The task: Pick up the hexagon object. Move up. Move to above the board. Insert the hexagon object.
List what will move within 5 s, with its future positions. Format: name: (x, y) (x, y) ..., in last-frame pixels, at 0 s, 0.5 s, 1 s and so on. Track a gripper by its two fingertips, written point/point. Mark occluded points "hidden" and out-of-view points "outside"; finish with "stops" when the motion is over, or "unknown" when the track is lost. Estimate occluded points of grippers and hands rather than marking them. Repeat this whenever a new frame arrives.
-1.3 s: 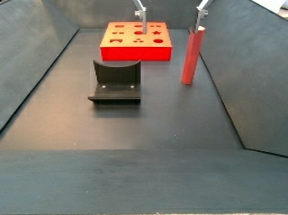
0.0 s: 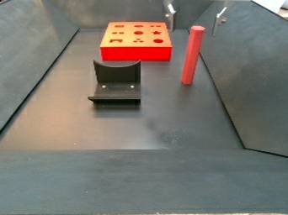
red hexagonal peg: (193, 55) (193, 55) (193, 55) (193, 55) (193, 55) (193, 54) (195, 50) (197, 47) (197, 36) (194, 20) (192, 6)
gripper: (176, 31)/(212, 34) (183, 34)/(217, 39) (181, 40)/(213, 45) (181, 40)/(213, 45) (182, 43)/(214, 47) (190, 44)/(205, 46) (189, 40)/(204, 42) (191, 39)/(205, 42) (195, 20)/(211, 22) outside outside

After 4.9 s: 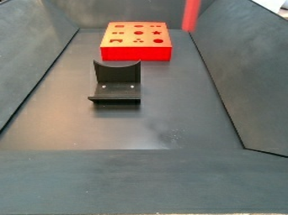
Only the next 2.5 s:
red hexagonal peg: (192, 6) hidden hidden (158, 7) (154, 15) (158, 17)
gripper: outside outside outside outside (148, 0)/(160, 0) (152, 0)/(165, 1)

